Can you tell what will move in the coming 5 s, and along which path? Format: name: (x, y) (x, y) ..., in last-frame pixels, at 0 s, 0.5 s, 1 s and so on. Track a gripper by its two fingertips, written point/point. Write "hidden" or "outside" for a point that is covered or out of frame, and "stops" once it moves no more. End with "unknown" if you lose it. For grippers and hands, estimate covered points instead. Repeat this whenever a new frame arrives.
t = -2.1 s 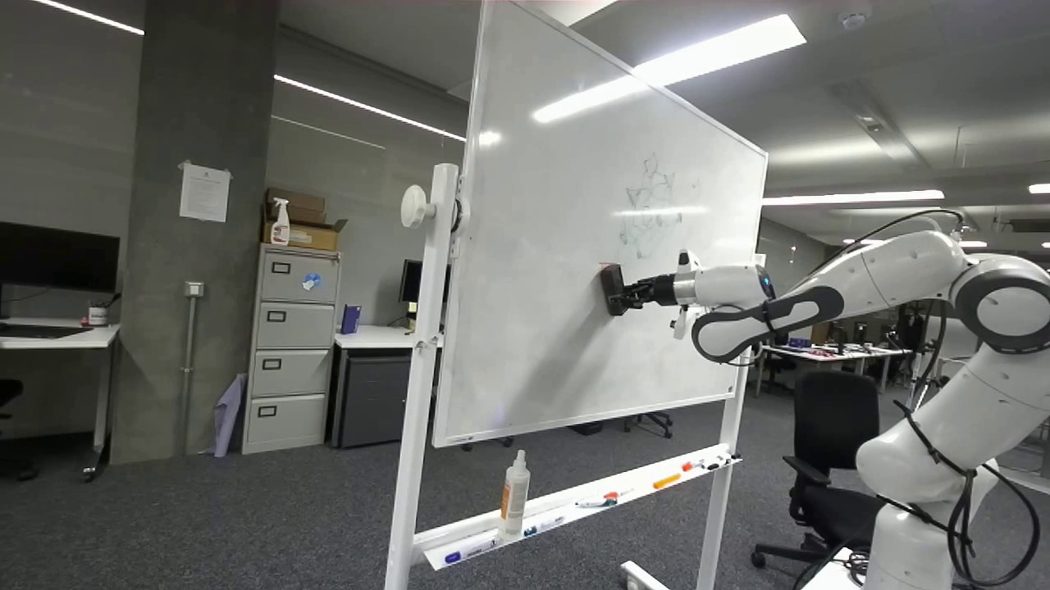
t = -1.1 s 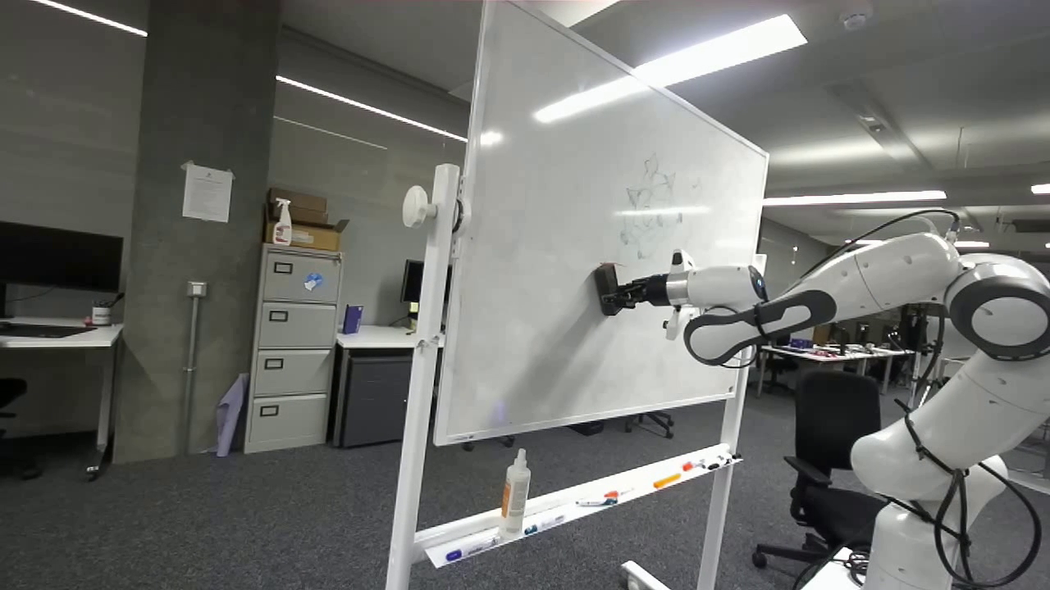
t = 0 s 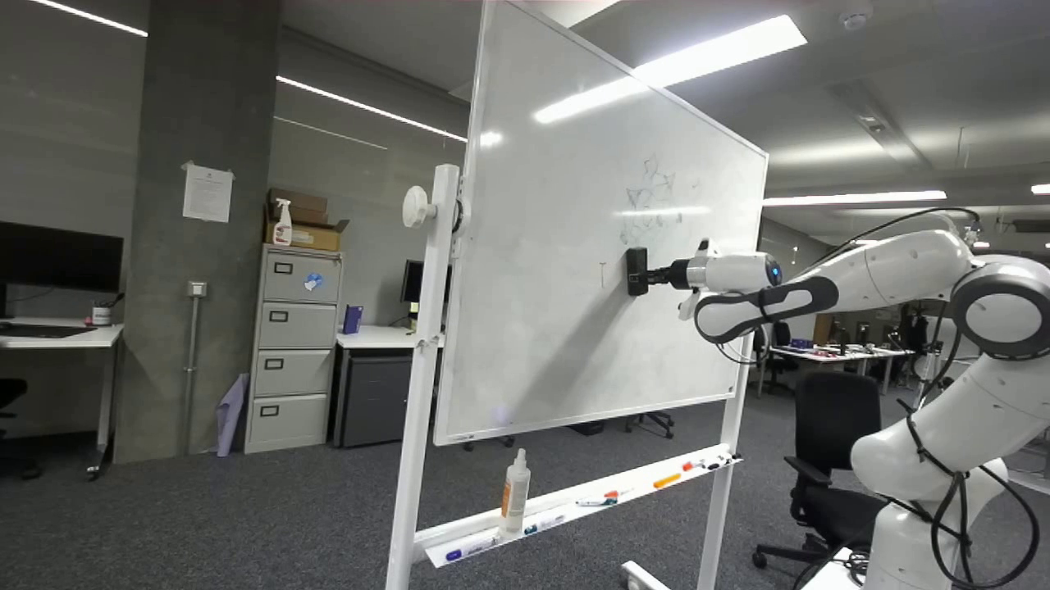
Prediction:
black whiteboard eraser: (637, 272) (616, 286) (596, 299) (586, 306) (587, 302) (601, 289) (614, 278) (610, 280) (607, 283) (599, 291) (601, 290)
gripper: (641, 273)/(629, 277) (636, 275)/(624, 279) (603, 296)/(593, 304) (587, 307)/(578, 316) (590, 304)/(580, 312) (603, 291)/(592, 298) (629, 273)/(617, 277) (631, 271)/(619, 275) (620, 277)/(608, 283) (599, 296)/(588, 304) (599, 296)/(589, 304)

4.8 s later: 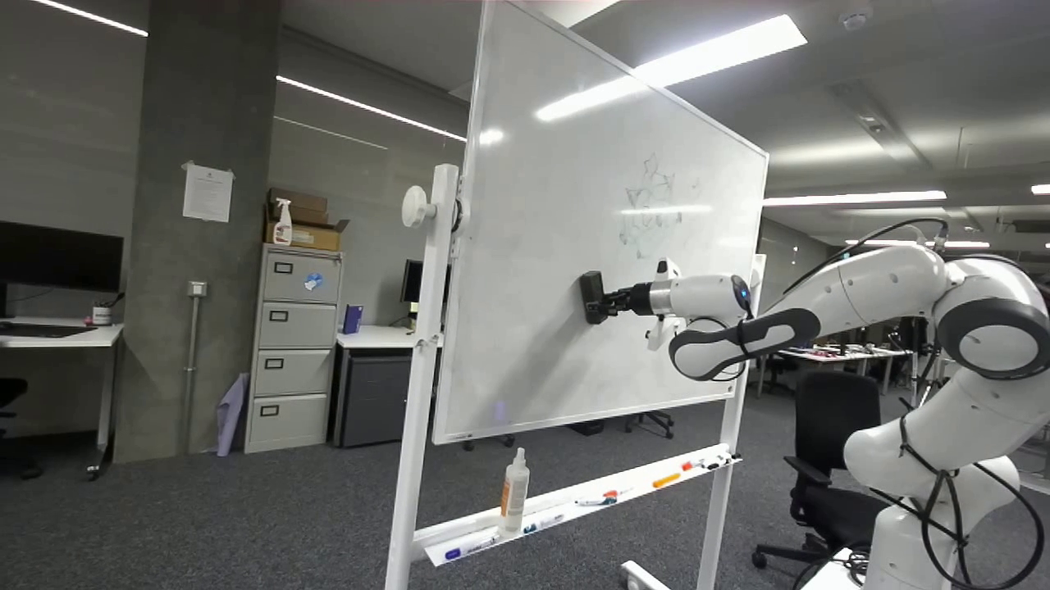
black whiteboard eraser: (592, 298) (615, 278) (638, 257) (660, 238) (664, 238) (633, 242) (611, 254) (619, 253) (635, 249) (636, 249) (628, 254)
gripper: (597, 298)/(587, 306) (609, 284)/(597, 290) (632, 260)/(620, 264) (666, 240)/(654, 241) (669, 241)/(656, 240) (636, 245)/(626, 246) (614, 258)/(604, 259) (621, 257)/(611, 259) (643, 251)/(632, 253) (652, 250)/(641, 251) (632, 255)/(621, 258)

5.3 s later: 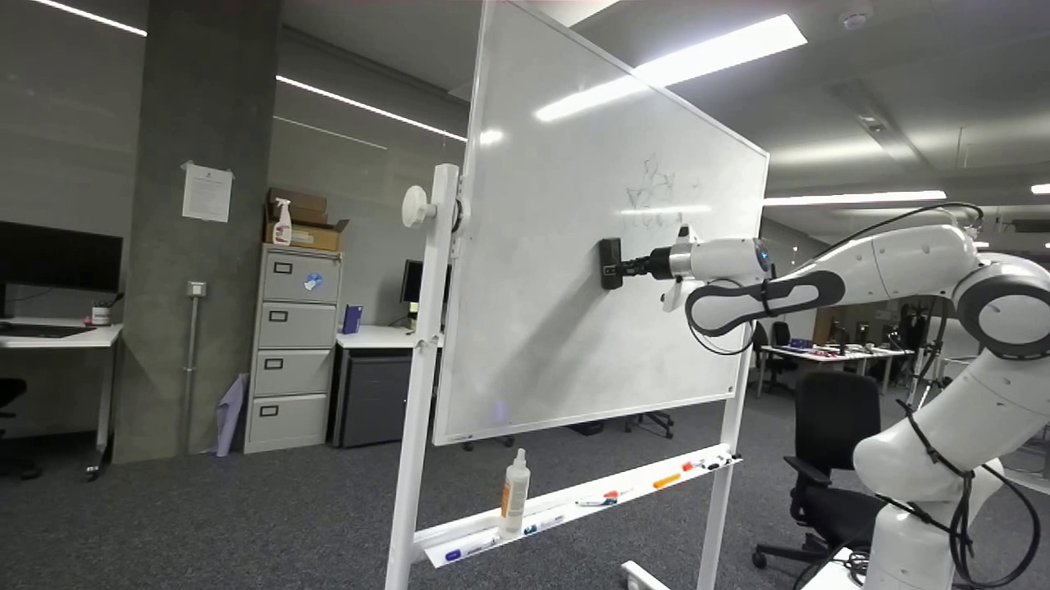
black whiteboard eraser: (610, 264) (607, 260) (632, 225) (656, 209) (658, 208) (637, 216) (632, 219) (650, 215) (654, 216) (639, 218) (615, 221)
gripper: (614, 266)/(604, 270) (611, 263)/(601, 267) (635, 229)/(624, 231) (665, 212)/(654, 212) (663, 211)/(652, 210) (634, 220)/(624, 222) (631, 223)/(621, 226) (660, 217)/(649, 220) (669, 218)/(658, 221) (646, 217)/(635, 221) (616, 223)/(606, 229)

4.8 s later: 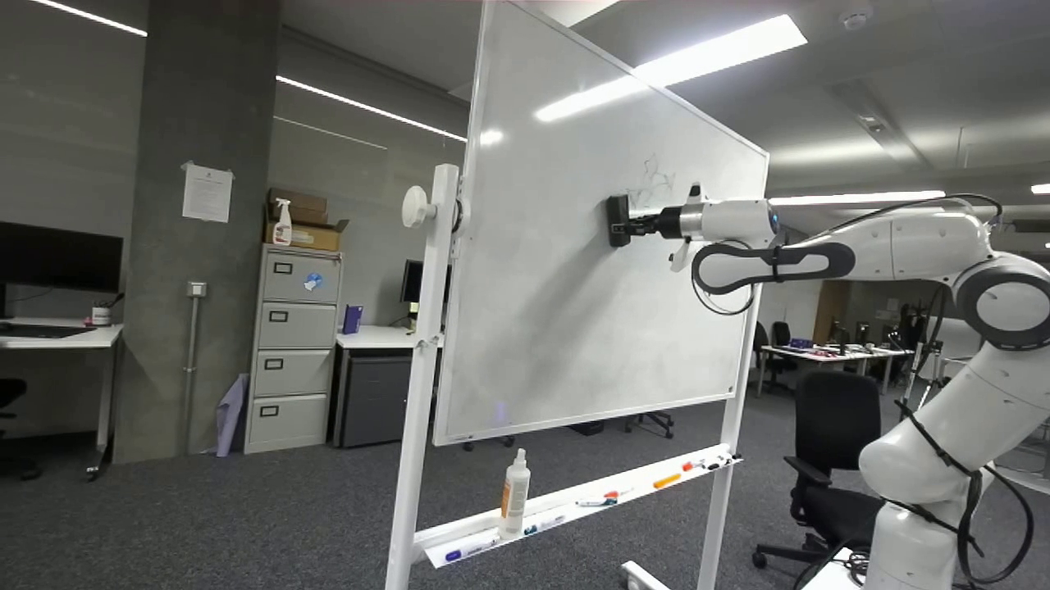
black whiteboard eraser: (617, 221) (616, 218) (648, 197) (660, 193) (645, 193) (613, 203) (631, 202) (649, 201) (661, 202) (636, 214) (610, 226)
gripper: (622, 222)/(612, 227) (619, 220)/(609, 226) (654, 198)/(643, 202) (668, 196)/(656, 199) (651, 194)/(640, 198) (615, 205)/(606, 212) (620, 203)/(610, 210) (656, 200)/(646, 204) (668, 201)/(657, 204) (633, 215)/(624, 219) (613, 229)/(606, 234)

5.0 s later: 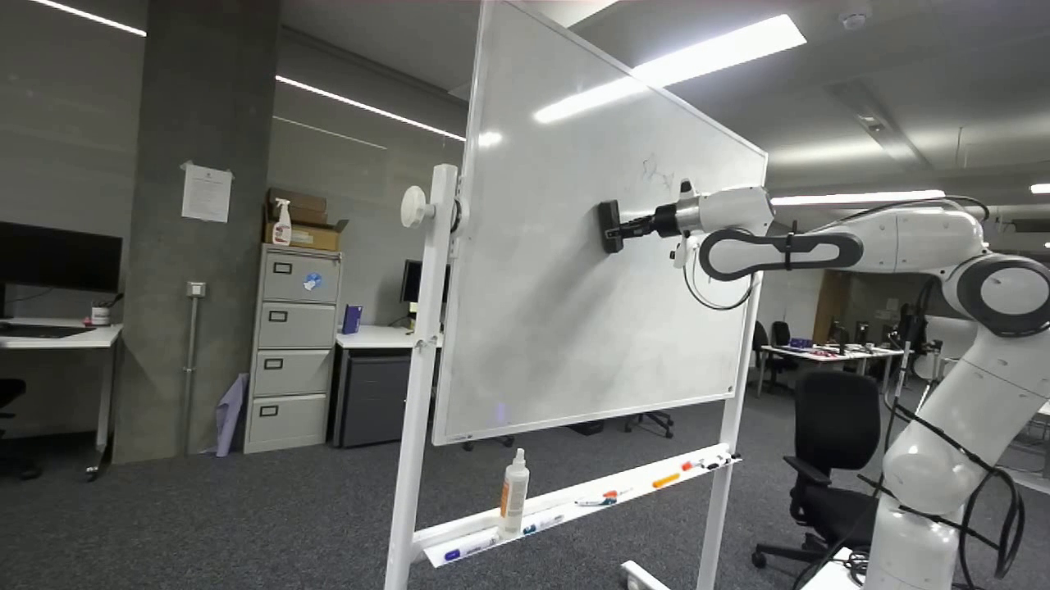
black whiteboard eraser: (610, 226) (629, 209) (660, 197) (664, 184) (633, 174) (639, 174) (650, 175) (655, 174) (661, 172) (658, 168) (654, 164)
gripper: (613, 229)/(606, 234) (633, 210)/(624, 214) (668, 200)/(658, 203) (669, 185)/(659, 188) (636, 176)/(627, 181) (634, 176)/(625, 181) (655, 178)/(644, 181) (680, 179)/(668, 180) (666, 176)/(655, 176) (642, 172)/(632, 174) (641, 170)/(631, 172)

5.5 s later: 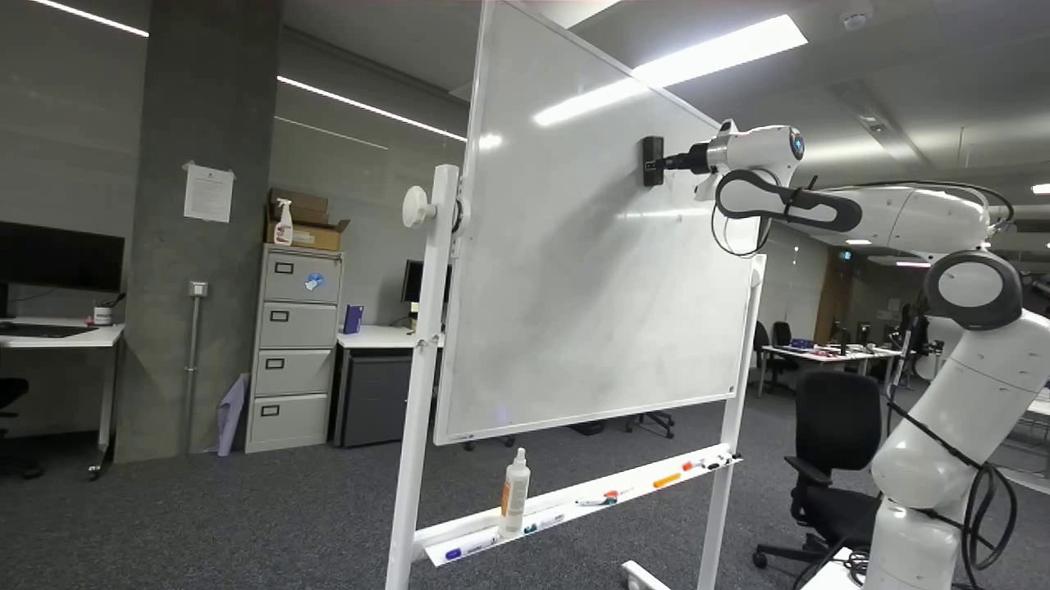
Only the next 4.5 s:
black whiteboard eraser: (651, 161) (668, 162) (661, 162) (646, 162) (640, 163) (656, 170) (674, 183) (675, 188) (662, 194) (652, 201)
gripper: (657, 165)/(646, 166) (676, 166)/(664, 165) (666, 165)/(655, 166) (644, 166)/(633, 168) (644, 167)/(632, 168) (663, 173)/(651, 171) (679, 191)/(668, 186) (680, 195)/(669, 190) (666, 200)/(655, 196) (656, 206)/(645, 204)

